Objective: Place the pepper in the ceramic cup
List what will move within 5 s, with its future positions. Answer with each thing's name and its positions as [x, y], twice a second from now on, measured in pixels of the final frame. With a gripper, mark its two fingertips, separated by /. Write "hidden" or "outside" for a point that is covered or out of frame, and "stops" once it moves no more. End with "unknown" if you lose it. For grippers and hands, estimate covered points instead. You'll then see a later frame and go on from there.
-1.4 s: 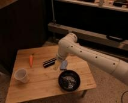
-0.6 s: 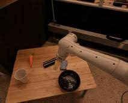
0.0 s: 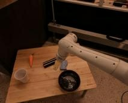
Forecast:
robot's right gripper: [61, 57]/[55, 69] [60, 57]/[55, 69] [61, 57]/[55, 69] [61, 55]/[55, 66] [60, 47]/[54, 54] [56, 42]/[50, 48] [54, 41]/[48, 46] [53, 41]/[45, 45] [50, 42]/[41, 46] [44, 42]/[35, 46] [40, 44]/[30, 49]

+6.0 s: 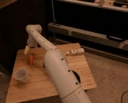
robot's right gripper: [36, 50]/[27, 55] [40, 52]/[30, 58] [37, 52]/[26, 57] [35, 52]/[24, 58] [34, 54]/[24, 60] [35, 54]/[25, 61] [35, 55]/[25, 61] [35, 55]/[25, 61] [35, 58]/[26, 65] stops

